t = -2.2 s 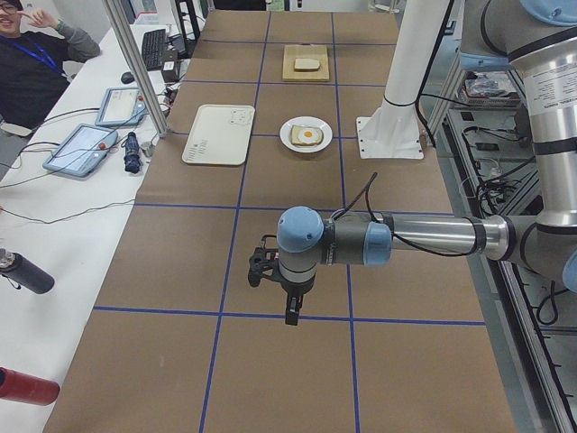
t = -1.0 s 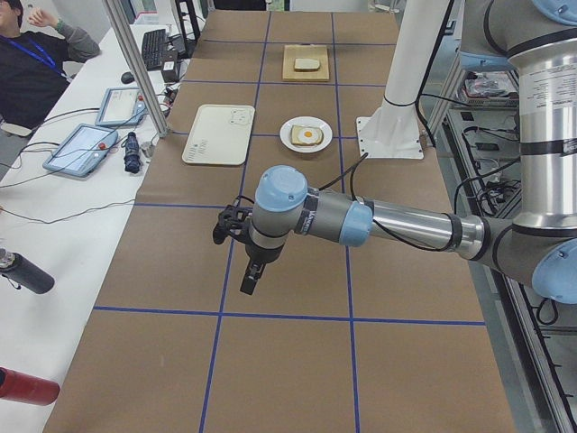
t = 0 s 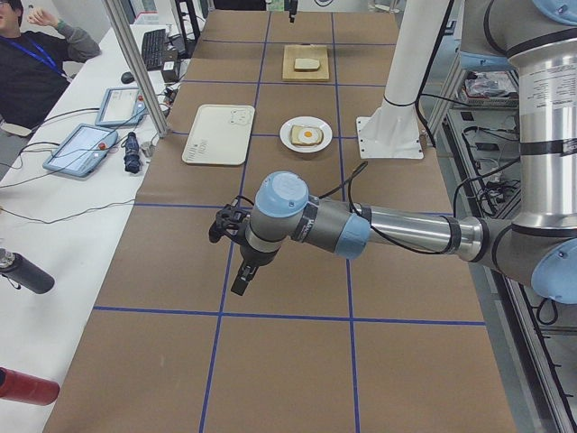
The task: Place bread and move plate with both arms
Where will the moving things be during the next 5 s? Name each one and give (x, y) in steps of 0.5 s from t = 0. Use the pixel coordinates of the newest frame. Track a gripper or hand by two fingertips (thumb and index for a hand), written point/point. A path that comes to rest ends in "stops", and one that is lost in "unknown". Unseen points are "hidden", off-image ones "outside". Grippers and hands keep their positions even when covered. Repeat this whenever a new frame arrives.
plain bread slice: (307, 64) (307, 64) (307, 64) (307, 64) (307, 64) (307, 65) (309, 64) (305, 55) (302, 61) (300, 86) (299, 111)
robot's left gripper: (238, 290)/(254, 260) (243, 292)/(259, 262) (248, 292)/(264, 263) (249, 293)/(265, 263) (249, 293)/(265, 263) (250, 293)/(266, 264) (251, 294)/(266, 264) (251, 293)/(266, 264) (252, 290)/(267, 261) stops
robot's right gripper: (292, 24)/(291, 19) (299, 46)/(300, 41) (300, 58)/(301, 54) (299, 61)/(300, 59) (299, 62)/(299, 59) (299, 61)/(299, 61) (300, 59)/(300, 59) (299, 45)/(299, 45) (287, 43)/(287, 44) (280, 68)/(280, 68) (288, 101)/(288, 101)

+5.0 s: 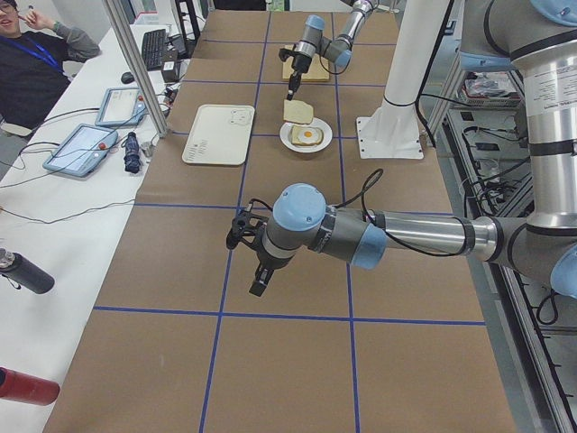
plain bread slice: (298, 112) (301, 118) (304, 124) (307, 129) stops
robot's left gripper: (255, 288)/(269, 257) (255, 287)/(268, 256) (256, 288)/(268, 257) (256, 288)/(268, 257) (255, 287)/(268, 256) (250, 263)/(266, 234) (255, 216)/(266, 188) (268, 187)/(273, 160) (286, 169)/(289, 145) (303, 158)/(304, 137) (304, 152)/(305, 141)
robot's right gripper: (289, 102)/(289, 102) (301, 118)/(301, 118) (299, 120)/(299, 120) (295, 119)/(295, 119) (280, 105)/(284, 103) (262, 77)/(265, 70) (264, 42)/(262, 32) (283, 12)/(280, 3) outside stops

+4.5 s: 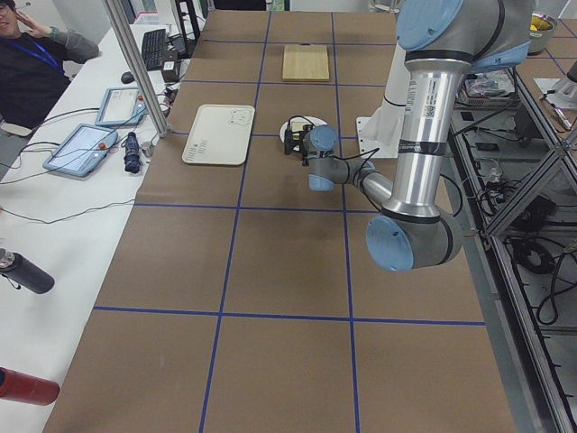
plain bread slice: (307, 130) (307, 130) (307, 130) (307, 130) (307, 130) (307, 129) (308, 128) (309, 125) (303, 112) (279, 101) (252, 103)
white round plate: (306, 134) (306, 134) (306, 134) (306, 134) (306, 134) (306, 133) (307, 131) (308, 129) (302, 116) (280, 106) (253, 108)
bread slice with fried egg: (307, 135) (307, 135) (307, 135) (307, 135) (307, 135) (307, 134) (308, 132) (309, 130) (303, 117) (280, 107) (253, 110)
robot's left gripper: (302, 159)/(303, 137) (305, 152)/(305, 141) (304, 156)/(304, 146) (307, 154)/(307, 146) (310, 152)/(310, 146) (311, 151)/(311, 145) (314, 149)/(314, 145) (314, 144)/(314, 143) (313, 129)/(313, 128) (296, 117)/(296, 116) (259, 118)/(258, 117)

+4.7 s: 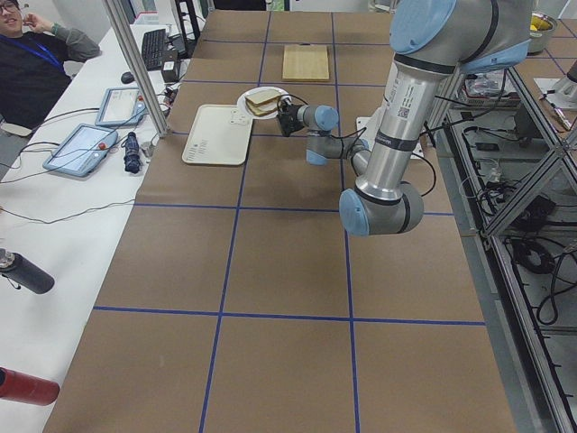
plain bread slice: (262, 98) (241, 108) (220, 118) (210, 125) stops
white round plate: (264, 103) (243, 113) (223, 124) (213, 130) stops
bread slice with fried egg: (264, 105) (243, 114) (223, 124) (213, 130) stops
human hand on the right: (26, 25)/(23, 20) (26, 25)/(23, 20) (26, 25)/(23, 20) (24, 27)/(18, 21) (20, 31)/(8, 22) (20, 30)/(8, 22) (22, 29)/(10, 21) stops
robot's left gripper: (280, 114)/(280, 113) (242, 124)/(241, 123) (231, 130)/(231, 129) (234, 134)/(231, 129) (248, 136)/(239, 118) (258, 134)/(253, 114) (259, 130)/(261, 109) (235, 179)/(247, 164) (215, 244)/(232, 225) (234, 298)/(243, 270) (252, 309)/(258, 278)

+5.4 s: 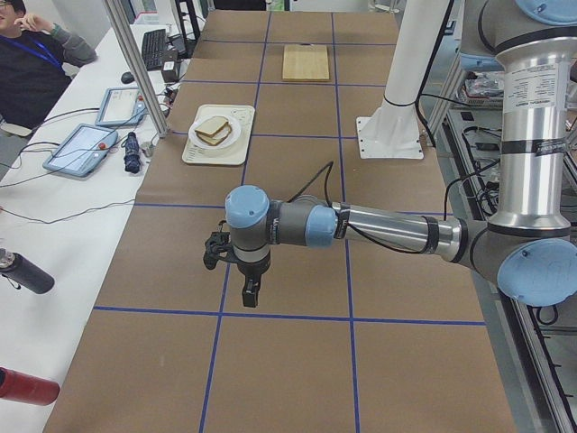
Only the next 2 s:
metal stick with green handle: hidden hidden (19, 52) (33, 54) (52, 56)
human hand on the right: (22, 29)/(14, 23) (40, 41)/(33, 37) (58, 52)/(52, 52) (59, 59)/(51, 60) (54, 65)/(45, 66)
human hand on the left: outside outside (19, 80)/(25, 87) (27, 86)/(34, 93) (39, 94)/(45, 102)
robot's left gripper: (254, 304)/(260, 273) (254, 302)/(261, 272) (258, 301)/(265, 270) (263, 300)/(270, 269) (266, 298)/(272, 268)

